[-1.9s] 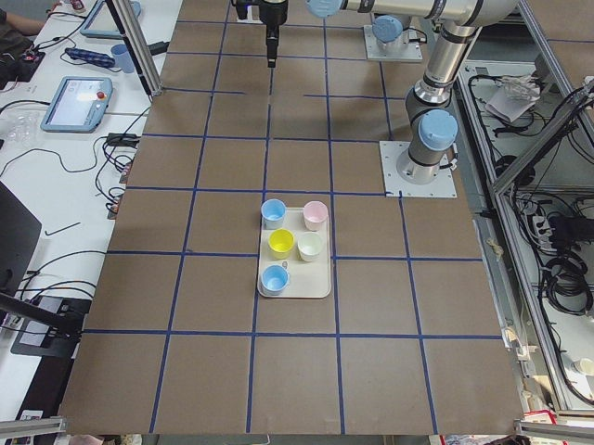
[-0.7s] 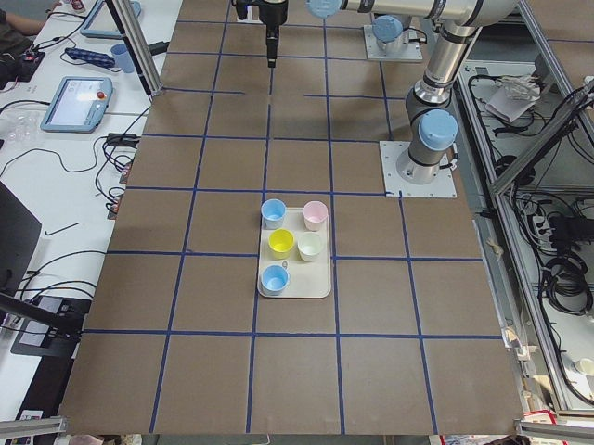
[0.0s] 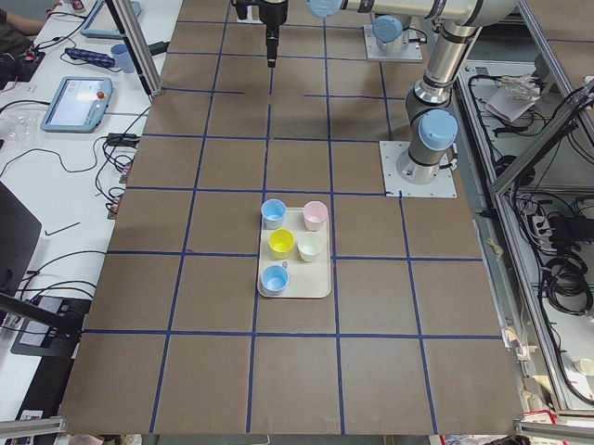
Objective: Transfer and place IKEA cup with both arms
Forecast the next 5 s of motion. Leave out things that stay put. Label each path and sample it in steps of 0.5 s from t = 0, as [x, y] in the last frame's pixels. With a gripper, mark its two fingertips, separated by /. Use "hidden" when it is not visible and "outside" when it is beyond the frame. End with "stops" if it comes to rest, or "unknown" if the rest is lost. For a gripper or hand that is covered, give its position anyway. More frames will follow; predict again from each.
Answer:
robot's left gripper: [272, 67]/[272, 48] [272, 67]/[272, 48] [272, 67]/[273, 48] [275, 65]/[274, 43] [280, 66]/[279, 38] [278, 37]/[272, 5] [281, 5]/outside [290, 3]/outside outside outside outside

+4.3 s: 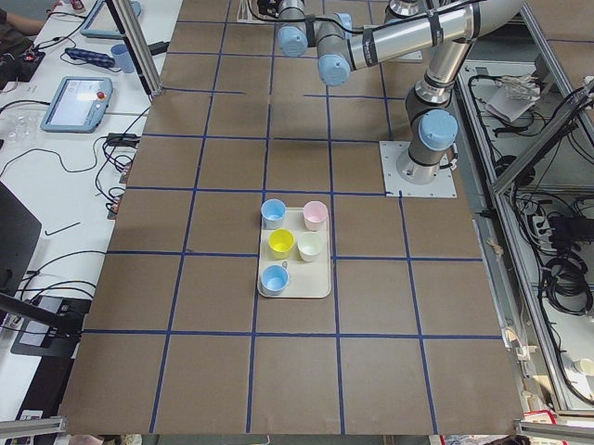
gray cup: hidden hidden hidden hidden hidden hidden hidden hidden hidden [281, 74] [292, 120]
robot's left gripper: outside outside outside outside outside outside outside outside [286, 31]/[286, 29] [284, 80]/[284, 79] [292, 128]/[292, 127]

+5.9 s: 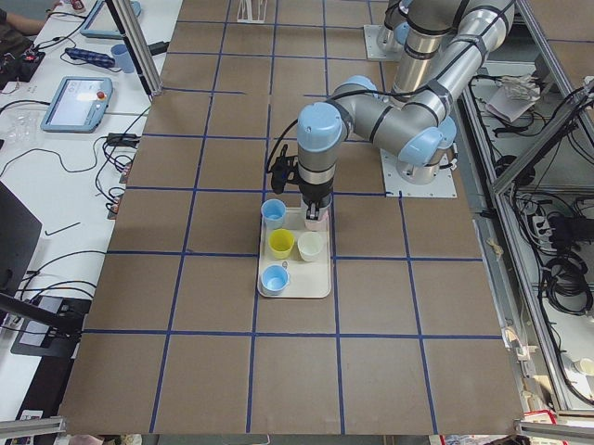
gray cup: [314, 206] [312, 235] [311, 263] [310, 280] stops
robot's left gripper: [314, 213]/[314, 212] [313, 263]/[313, 262] [309, 288]/[310, 286] [307, 292]/[307, 291] [308, 290]/[309, 289] [309, 292]/[310, 287] [307, 299]/[311, 281] [292, 289]/[300, 262] [280, 225]/[287, 199] [273, 143]/[276, 121] [276, 80]/[277, 64]

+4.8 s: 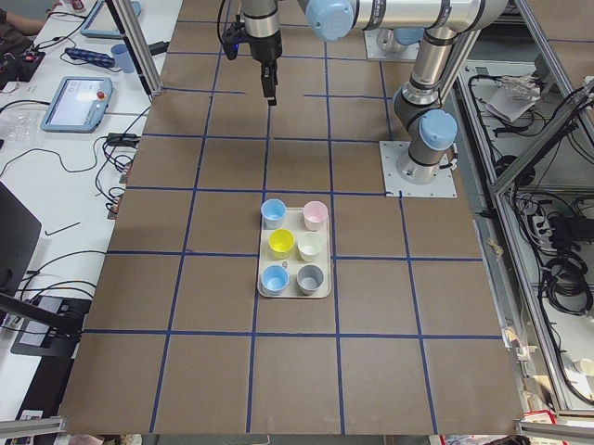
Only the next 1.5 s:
robot's left gripper: [273, 103]/[274, 84] [282, 71]/[282, 54] [279, 68]/[280, 49] [274, 68]/[275, 49]

